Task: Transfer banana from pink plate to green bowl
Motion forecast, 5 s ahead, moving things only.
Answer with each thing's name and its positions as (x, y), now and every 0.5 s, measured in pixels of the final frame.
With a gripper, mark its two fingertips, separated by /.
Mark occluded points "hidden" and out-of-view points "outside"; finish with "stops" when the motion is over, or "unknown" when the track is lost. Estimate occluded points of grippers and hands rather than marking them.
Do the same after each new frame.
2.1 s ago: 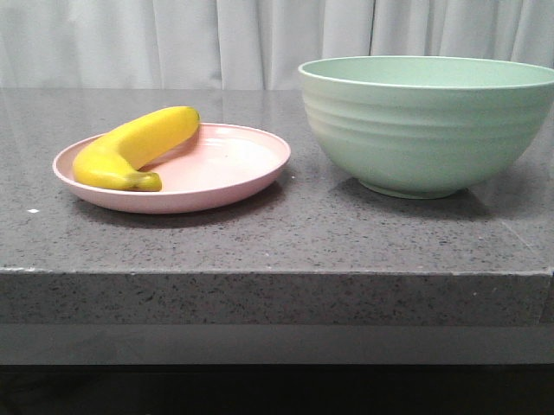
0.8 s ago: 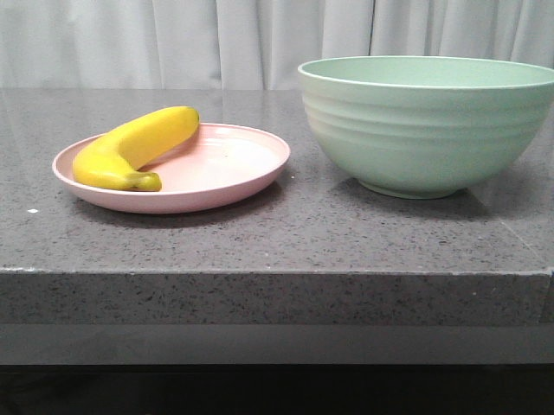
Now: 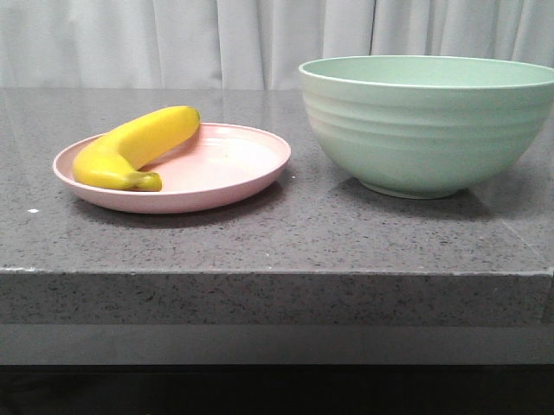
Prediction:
yellow banana: (136, 147) (136, 147) (136, 147) (136, 147) (136, 147) (142, 102) (149, 56) (156, 11) (204, 2) (218, 3) (224, 5)
robot's left gripper: outside outside outside outside (74, 122)/(139, 119) (92, 174)/(153, 174) (111, 167)/(142, 167) (139, 30)/(169, 25) outside outside outside

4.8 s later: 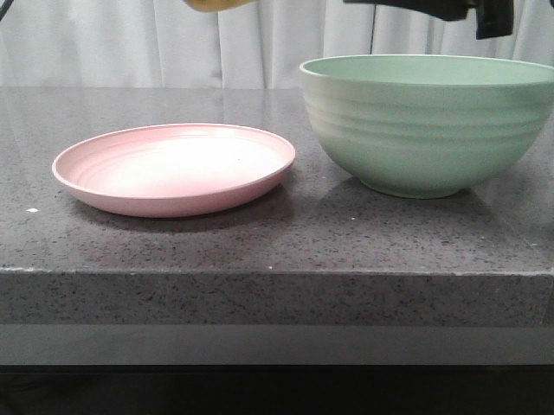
yellow banana: (218, 3) (232, 9) (324, 31) (416, 54) (402, 71) (387, 88) stops
robot's right gripper: outside outside outside outside (401, 10)/(430, 20) (400, 1)/(431, 11) outside outside outside outside outside

